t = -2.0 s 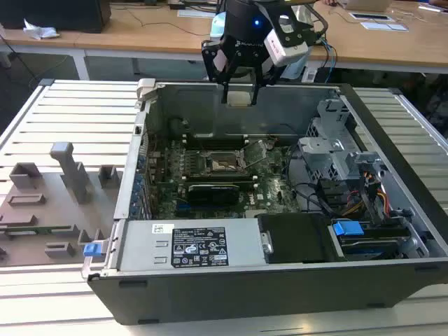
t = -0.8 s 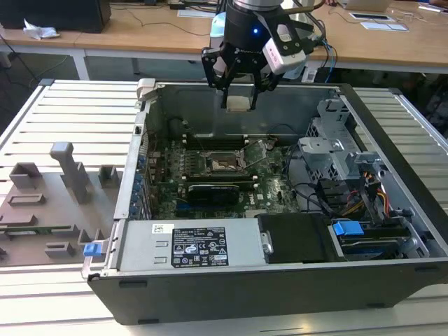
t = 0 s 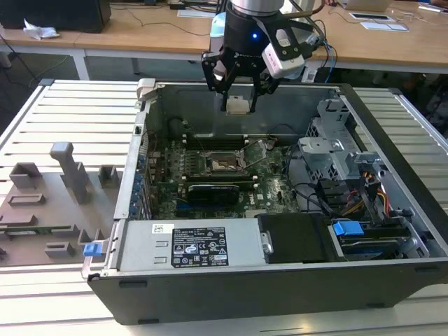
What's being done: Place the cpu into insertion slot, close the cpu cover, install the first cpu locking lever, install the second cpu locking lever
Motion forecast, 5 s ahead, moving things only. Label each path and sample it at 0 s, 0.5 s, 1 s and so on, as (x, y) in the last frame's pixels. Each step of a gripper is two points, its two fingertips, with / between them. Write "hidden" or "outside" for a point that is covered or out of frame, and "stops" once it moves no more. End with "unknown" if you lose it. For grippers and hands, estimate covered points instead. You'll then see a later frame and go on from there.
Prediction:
square silver CPU chip: (238, 107) (237, 109) (237, 111) (237, 113) (237, 114) (237, 115) (237, 117) (236, 118) (236, 119) stops
gripper: (249, 112)/(225, 111) (249, 114)/(225, 113) (248, 116)/(225, 115) (248, 117)/(225, 116) (248, 118)/(225, 118) (248, 120)/(225, 119) (248, 121)/(225, 120) (248, 122)/(225, 121) (247, 124)/(224, 123) stops

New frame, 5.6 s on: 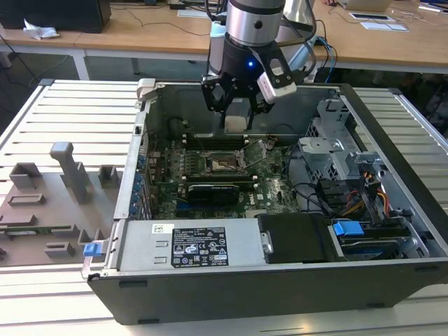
square silver CPU chip: (235, 124) (235, 126) (235, 127) (235, 129) (234, 131) (234, 133) (234, 135) stops
gripper: (247, 128)/(224, 127) (246, 130)/(224, 129) (246, 131)/(224, 131) (246, 133)/(224, 132) (245, 134)/(224, 134) (245, 136)/(223, 135) (244, 138)/(223, 138) (244, 141)/(223, 141) stops

